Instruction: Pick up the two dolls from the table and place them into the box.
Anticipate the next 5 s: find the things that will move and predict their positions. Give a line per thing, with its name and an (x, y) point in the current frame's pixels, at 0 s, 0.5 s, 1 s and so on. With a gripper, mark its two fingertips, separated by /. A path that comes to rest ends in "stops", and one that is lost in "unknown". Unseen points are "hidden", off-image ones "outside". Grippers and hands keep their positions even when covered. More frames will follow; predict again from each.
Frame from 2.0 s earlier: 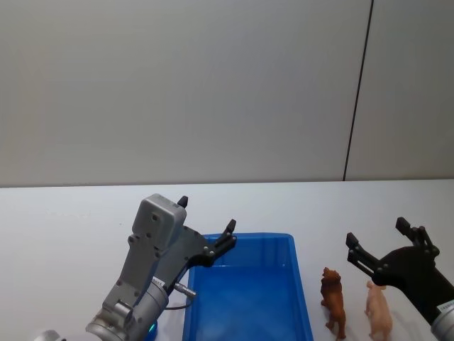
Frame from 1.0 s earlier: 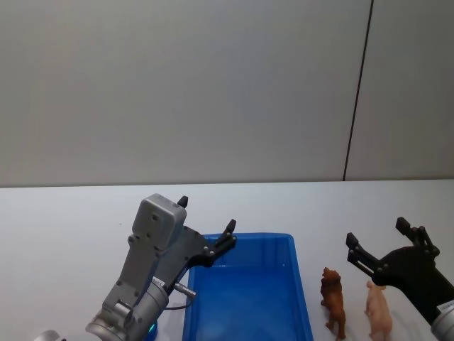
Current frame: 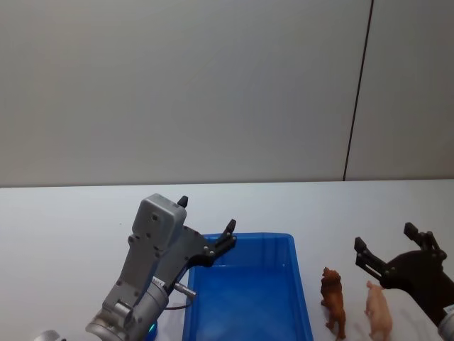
pink toy pig: (379, 310) (379, 310) (379, 310) (379, 310) (380, 310) (381, 303) (369, 275) (357, 248) (324, 233) (277, 258) (231, 281)
robot's right gripper: (358, 244)/(405, 229) (368, 268)/(414, 255) (373, 297)/(419, 283) (368, 314)/(413, 299) (366, 319)/(404, 306) (374, 315)/(393, 309) (376, 291)/(394, 285) (362, 254)/(380, 248) (315, 240)/(331, 233) (277, 240)/(299, 228) (272, 242)/(311, 221)

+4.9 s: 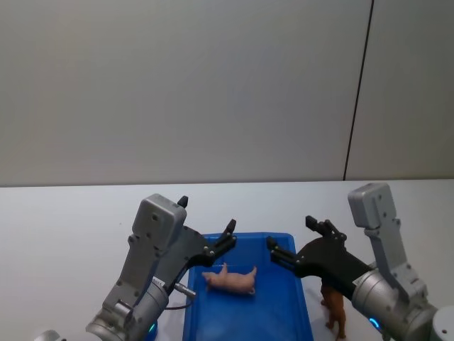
brown toy lion: (333, 301) (333, 301) (333, 301) (333, 301) (333, 301) (333, 301) (336, 295) (332, 274) (311, 263) (278, 300) (253, 327)
robot's right gripper: (270, 242)/(306, 222) (296, 242)/(337, 222) (330, 261)/(373, 243) (332, 292)/(375, 274) (321, 315)/(361, 295) (318, 316)/(349, 300) (333, 310)/(346, 304) (335, 291)/(347, 286) (311, 247)/(323, 240) (271, 242)/(286, 232) (261, 259)/(293, 239)

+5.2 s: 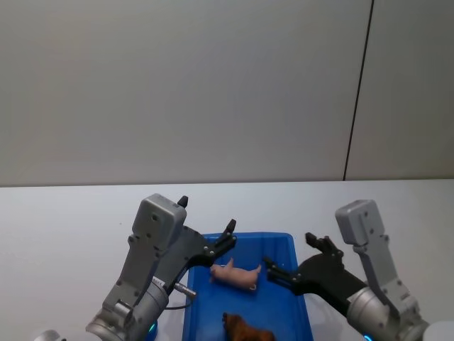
blue toy figure: (143, 325) (143, 325) (143, 325) (143, 325) (143, 325) (143, 325) (143, 325) (143, 322) (144, 302) (165, 269) (200, 238)
robot's left gripper: (184, 198)/(230, 221) (184, 198)/(230, 221) (179, 201)/(224, 223) (152, 220)/(198, 239) (135, 248)/(179, 265) (125, 276)/(169, 291) (128, 295)/(163, 308) (135, 303)/(151, 308) (136, 287)/(146, 290) (153, 244)/(161, 246) (193, 216)/(199, 219)
robot's right gripper: (269, 262)/(308, 239) (306, 259)/(349, 240) (323, 259)/(367, 242) (328, 258)/(372, 242) stops

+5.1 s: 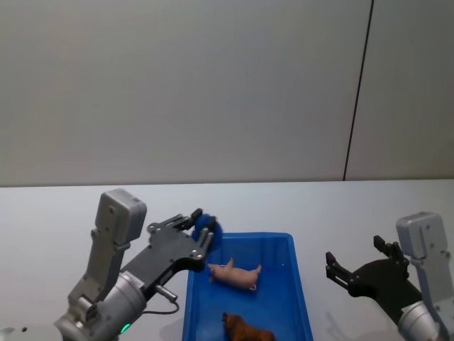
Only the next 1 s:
blue toy figure: (207, 232) (218, 271) (225, 294)
robot's left gripper: (201, 212)/(211, 218) (229, 198)/(257, 218) (233, 192)/(274, 223)

